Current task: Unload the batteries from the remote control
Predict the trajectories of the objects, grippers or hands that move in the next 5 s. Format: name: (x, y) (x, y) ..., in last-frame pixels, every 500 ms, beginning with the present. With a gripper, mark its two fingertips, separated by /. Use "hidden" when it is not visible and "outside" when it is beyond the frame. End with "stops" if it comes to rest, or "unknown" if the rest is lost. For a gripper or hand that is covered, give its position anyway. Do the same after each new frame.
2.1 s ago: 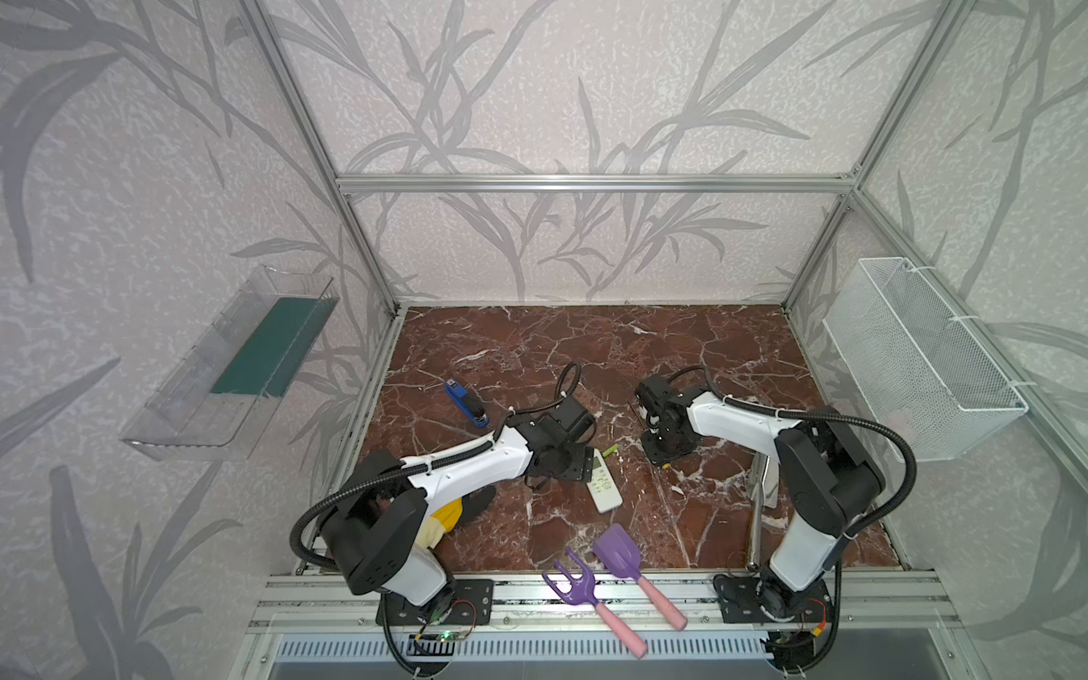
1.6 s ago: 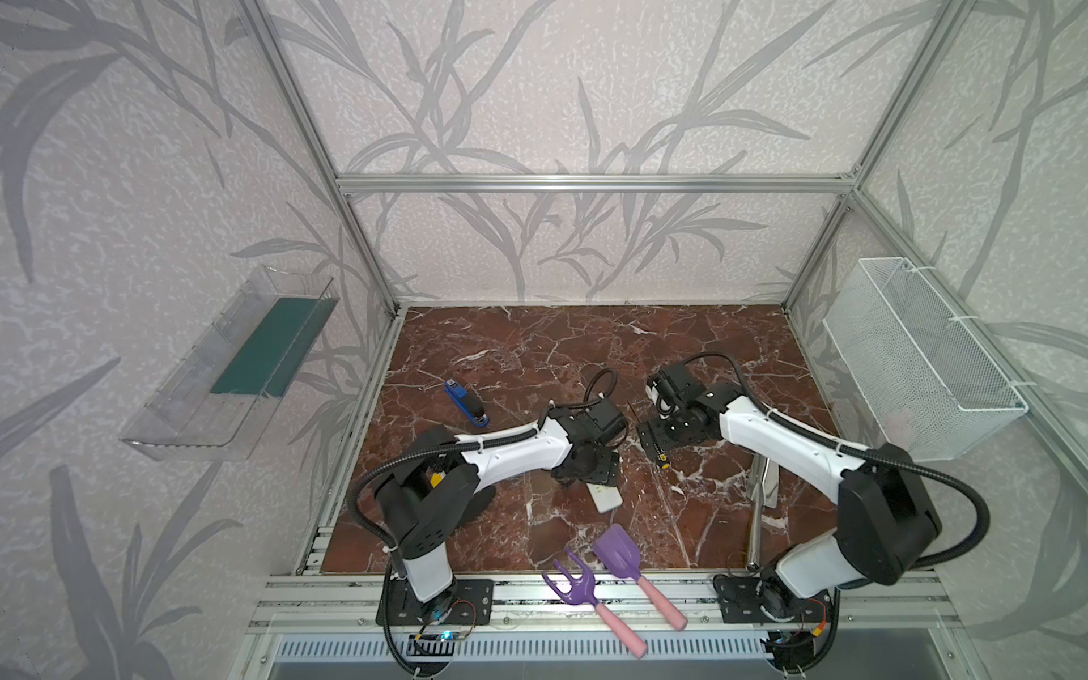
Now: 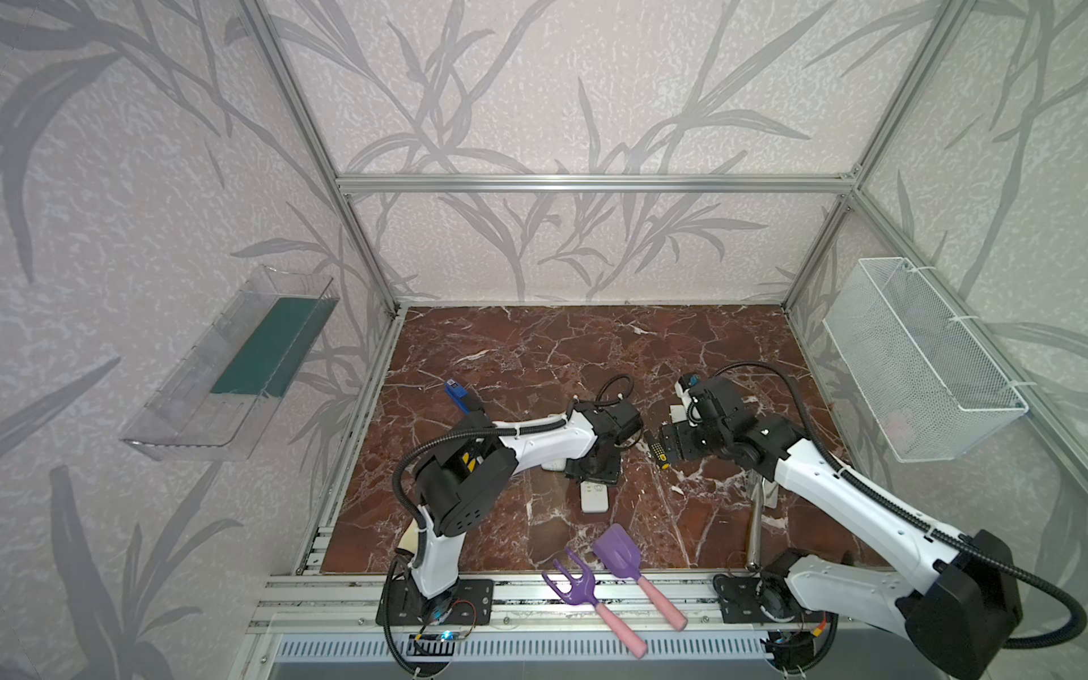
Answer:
white remote control with green batteries: (595, 483) (593, 479) (602, 447) (605, 433) (607, 419) (612, 412) (619, 411) (610, 416) (607, 421) (602, 425) (600, 428)
robot's left gripper: (582, 475)/(609, 480) (585, 473)/(606, 477) (592, 439)/(613, 442) (593, 417)/(615, 415) (598, 414)/(617, 410) (600, 409)/(619, 405) (575, 405)/(608, 394) (569, 407)/(601, 393) (580, 409)/(604, 397) (585, 404)/(593, 399) (585, 401)/(591, 397)
robot's right gripper: (661, 437)/(701, 427) (654, 451)/(686, 441) (642, 462)/(664, 456) (618, 454)/(635, 449) (605, 441)/(616, 438) (603, 434)/(607, 433) (620, 435)/(625, 433) (625, 432)/(630, 427) (621, 427)/(625, 422) (612, 427)/(615, 422) (607, 431)/(616, 418)

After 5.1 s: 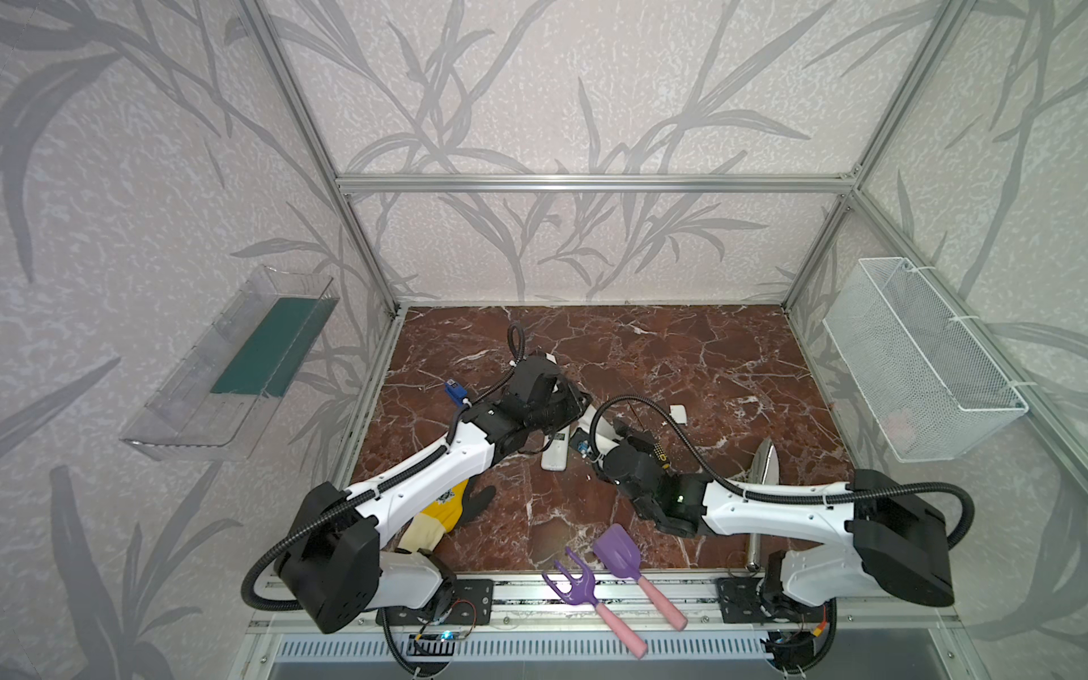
white remote control with green batteries: (600, 428) (581, 428) (580, 422) (585, 403) (587, 396) (588, 390) (588, 389) (587, 389) (584, 391) stops
small white battery cover: hidden (595, 444) (597, 435) (605, 413) (608, 404) (610, 397) (610, 396) (610, 395) (608, 396) (608, 392) (625, 391)
robot's left gripper: (586, 400)/(589, 399) (573, 404)/(576, 402) (570, 399)/(572, 398) (570, 378)/(572, 377) stops
robot's right gripper: (600, 437)/(615, 417) (606, 442)/(636, 414) (600, 430)/(619, 428) (600, 399)/(614, 403) (602, 399)/(611, 401) (609, 392)/(614, 394) (613, 395)/(621, 398) (613, 395)/(617, 396) (614, 392)/(616, 392) stops

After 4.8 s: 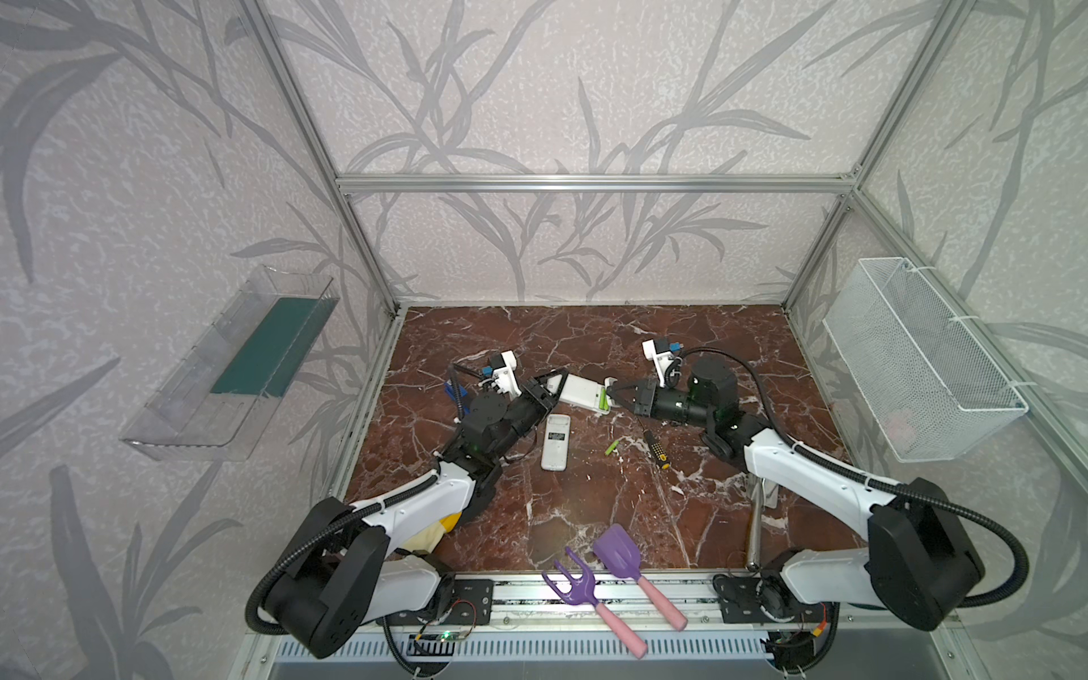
white remote control with green batteries: (580, 393) (580, 407) (580, 418) (581, 426) (585, 432) (588, 435) (590, 435) (597, 438) (602, 447) (603, 474) (598, 478)
small white battery cover: (612, 389) (643, 393) hidden hidden (705, 461) hidden hidden hidden hidden hidden hidden
robot's left gripper: (566, 375)/(568, 373) (565, 387)/(567, 385) (567, 400)/(569, 399) (570, 405)/(572, 403) (575, 413)/(577, 412) (582, 413)/(584, 412) (584, 413)/(586, 412) (584, 414)/(587, 412) (551, 408)/(572, 395) (526, 409)/(549, 394) (521, 415)/(544, 400)
robot's right gripper: (606, 391)/(606, 391) (644, 391)/(644, 391) (698, 439)/(699, 439) (697, 451)/(699, 452) (666, 425)/(687, 424) (602, 448)/(625, 422) (580, 447)/(601, 421) (580, 441)/(592, 424) (597, 458)/(609, 440) (593, 483)/(602, 464) (588, 489)/(597, 470)

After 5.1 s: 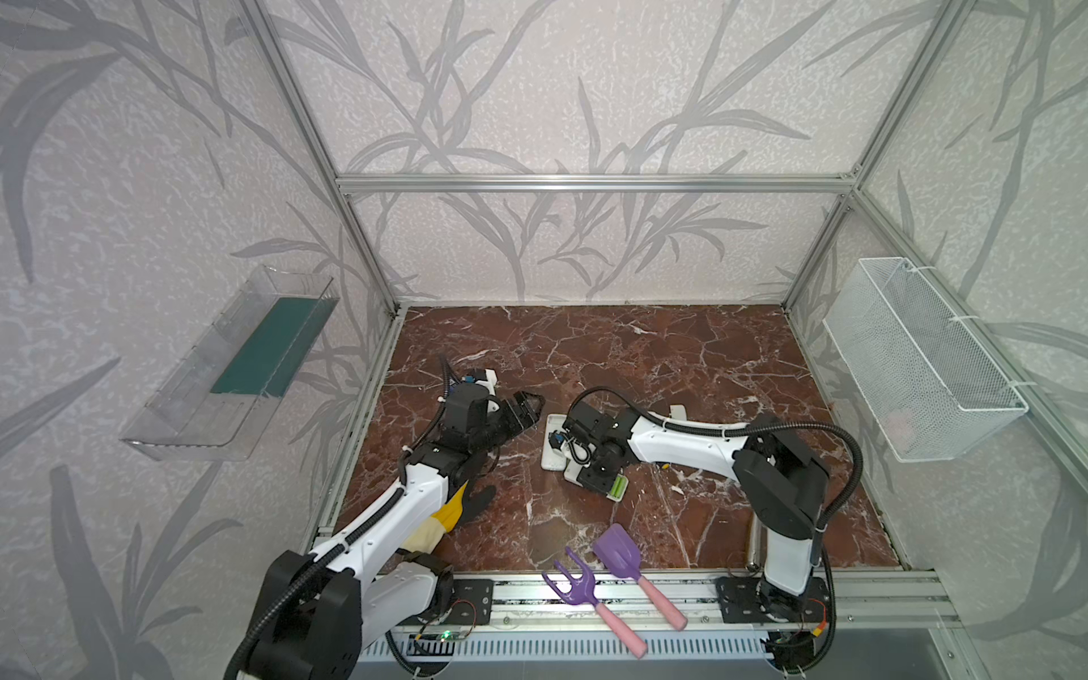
white remote control with green batteries: (597, 479) (576, 471) (575, 459) stops
black and yellow screwdriver: hidden (651, 444) (651, 444) (651, 444) (651, 444) (651, 444) (647, 441) (628, 435) (615, 435) stops
robot's left gripper: (520, 415)/(543, 399) (518, 414)/(540, 398) (517, 415)/(538, 399) (517, 414)/(538, 399) (521, 416)/(542, 401) (526, 419)/(546, 403) (530, 417)/(550, 401) (564, 421)/(583, 408) (579, 409)/(591, 400) (588, 399)/(589, 398) (592, 389)/(593, 389)
robot's right gripper: (587, 489)/(596, 470) (569, 479)/(576, 459) (569, 470)/(573, 447) (570, 472)/(578, 434) (613, 439)/(641, 421) (650, 460)/(671, 455) (651, 461)/(660, 458) (633, 456)/(641, 451) (622, 463)/(630, 457) stops

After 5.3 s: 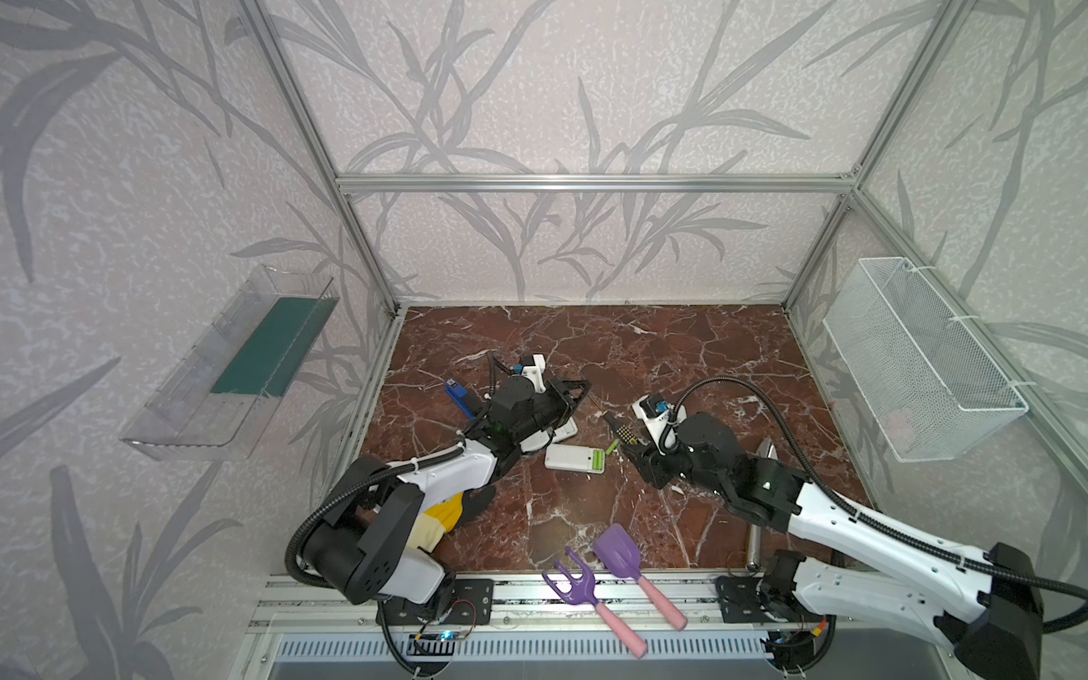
black and yellow screwdriver: (615, 425) (619, 419) (618, 416) (616, 416) (625, 421) (641, 431) (645, 438) (648, 442) stops
robot's left gripper: (590, 385)/(590, 385) (588, 378)/(588, 378) (589, 379)/(589, 379) (590, 379)/(590, 379) (585, 391)/(595, 368) (559, 403)/(592, 391) (541, 434)/(577, 438) (537, 436)/(568, 457) (541, 452)/(568, 473) (542, 447)/(569, 470) (553, 437)/(578, 463)
robot's right gripper: (622, 446)/(640, 432) (624, 438)/(640, 423) (622, 436)/(633, 425) (623, 432)/(631, 425) (636, 437)/(643, 430) (657, 453)/(665, 446) (660, 458)/(669, 451) (663, 463)/(672, 456) stops

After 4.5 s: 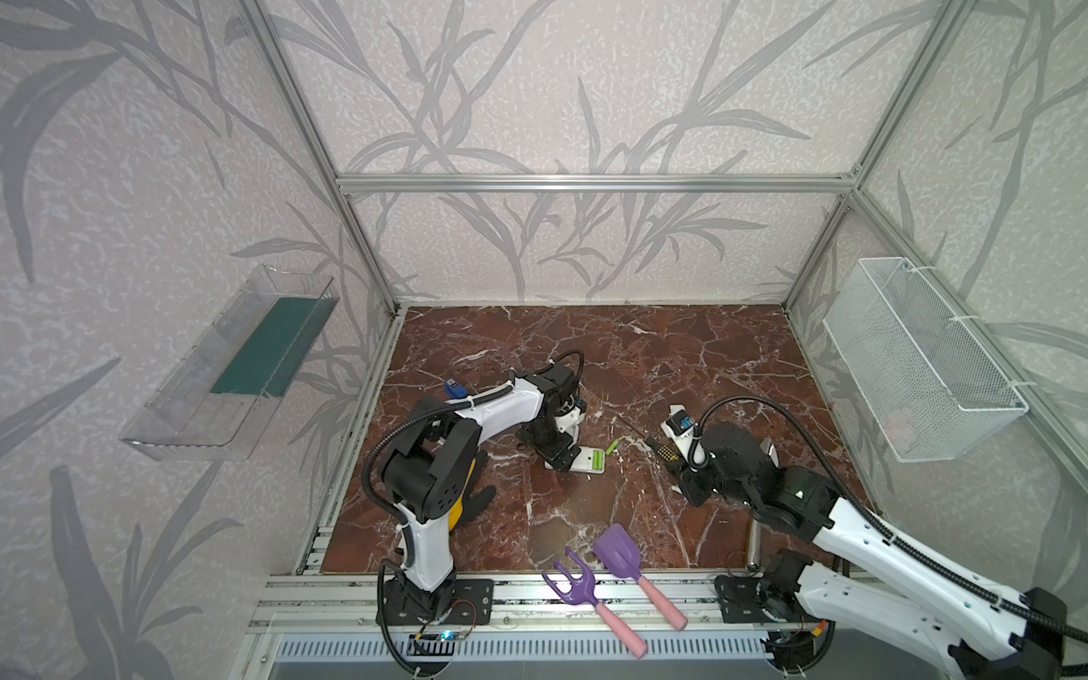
black and yellow screwdriver: (651, 444) (652, 444) (653, 444) (649, 444) (646, 449) (643, 453) (643, 455) (639, 462) (633, 470) stops
robot's right gripper: (666, 464)/(674, 457) (666, 464)/(675, 457) (667, 464)/(675, 457) (665, 464)/(673, 457) (660, 471)/(667, 464) (658, 473)/(666, 466) (659, 476)/(667, 469) (657, 481)/(664, 474) (651, 492)/(658, 484) stops

